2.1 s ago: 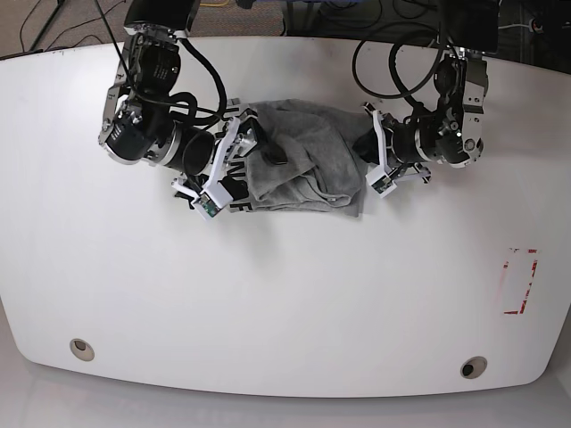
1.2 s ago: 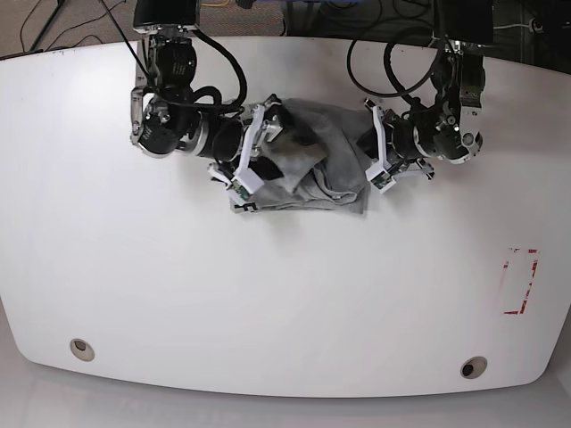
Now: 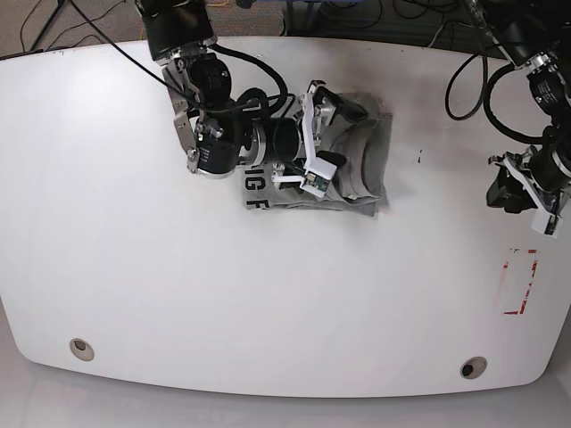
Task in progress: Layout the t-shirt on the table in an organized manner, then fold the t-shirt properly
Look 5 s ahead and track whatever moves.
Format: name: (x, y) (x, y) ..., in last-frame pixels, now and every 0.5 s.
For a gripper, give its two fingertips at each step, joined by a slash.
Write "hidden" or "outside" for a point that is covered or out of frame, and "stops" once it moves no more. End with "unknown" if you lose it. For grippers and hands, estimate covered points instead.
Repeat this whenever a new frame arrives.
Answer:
robot's left gripper: (504, 214)/(490, 209) (514, 200)/(499, 195) (509, 186)/(495, 181) (508, 180)/(494, 175) (508, 180)/(494, 174) (508, 180)/(493, 174) (504, 179)/(490, 174) (488, 178)/(474, 171) (454, 174)/(441, 165) (385, 187)/(374, 173) (335, 157)/(325, 141)
robot's right gripper: (363, 121)/(344, 160) (352, 170)/(328, 205) (378, 187)/(351, 219) (380, 193)/(352, 224) (365, 198)/(356, 208) (361, 207)/(360, 208) (360, 225)/(359, 226) (361, 223)/(358, 227) (371, 227)/(342, 260) (292, 209)/(271, 227) (254, 197)/(248, 200)

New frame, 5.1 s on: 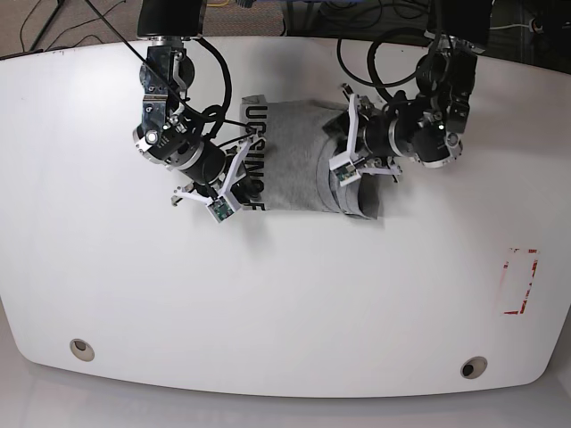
grey printed t-shirt: (314, 158) (314, 156) (305, 156) (289, 157) (297, 158) (299, 159) (300, 160) (301, 170) (313, 173) (318, 175) (318, 175)
robot's left gripper: (333, 147)/(324, 131) (345, 134)/(337, 119) (367, 161)/(359, 146) (340, 178)/(334, 163) (360, 220)/(351, 203) (341, 146)/(332, 131) (338, 149)/(328, 136) (373, 185)/(363, 173) (406, 219)/(394, 207) (369, 256)/(354, 244) (285, 229)/(270, 215)
robot's right gripper: (255, 200)/(250, 203) (261, 194)/(257, 197) (239, 172)/(234, 175) (232, 148)/(227, 150) (228, 165)/(222, 168) (229, 174)/(224, 177) (232, 163)/(227, 165) (253, 148)/(248, 151) (264, 158)/(259, 161) (206, 180)/(201, 183) (170, 189)/(164, 191)

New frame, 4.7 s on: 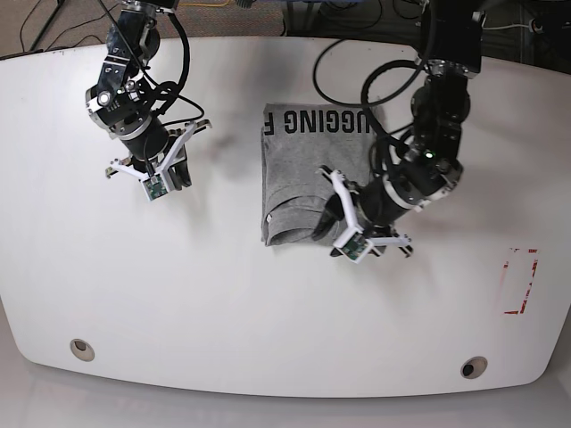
grey printed t-shirt: (318, 175) (318, 175) (339, 177) (408, 173) (460, 171) (500, 168) (539, 165) (547, 165) stops
robot's left gripper: (329, 255)/(313, 241) (269, 196)/(256, 182) (306, 182)/(294, 169) (389, 176)/(377, 164) (482, 172)/(470, 160) (504, 170)/(493, 158) (531, 160)/(519, 149) (540, 189)/(528, 178) (466, 213)/(450, 202) (421, 176)/(402, 169) (404, 65)/(386, 57)
robot's right gripper: (186, 187)/(181, 190) (168, 189)/(162, 191) (169, 187)/(164, 189) (170, 187)/(164, 189) (171, 187)/(165, 189) (170, 187)/(165, 189) (171, 184)/(165, 186) (170, 184)/(164, 186) (165, 193)/(159, 196) (182, 160)/(176, 162) (190, 67)/(184, 69)

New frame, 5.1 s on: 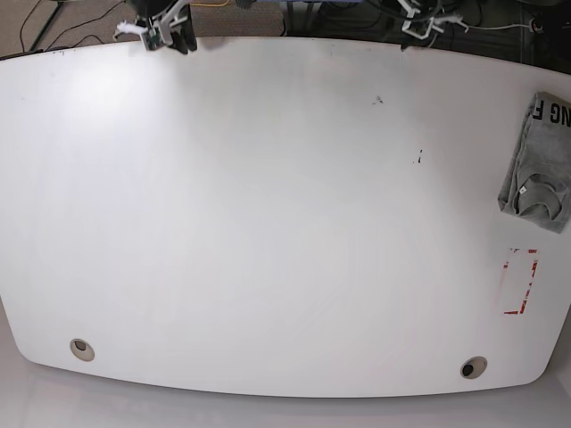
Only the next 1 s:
robot's left gripper: (405, 46)/(387, 38) outside outside
robot's right gripper: (192, 47)/(186, 50) outside outside

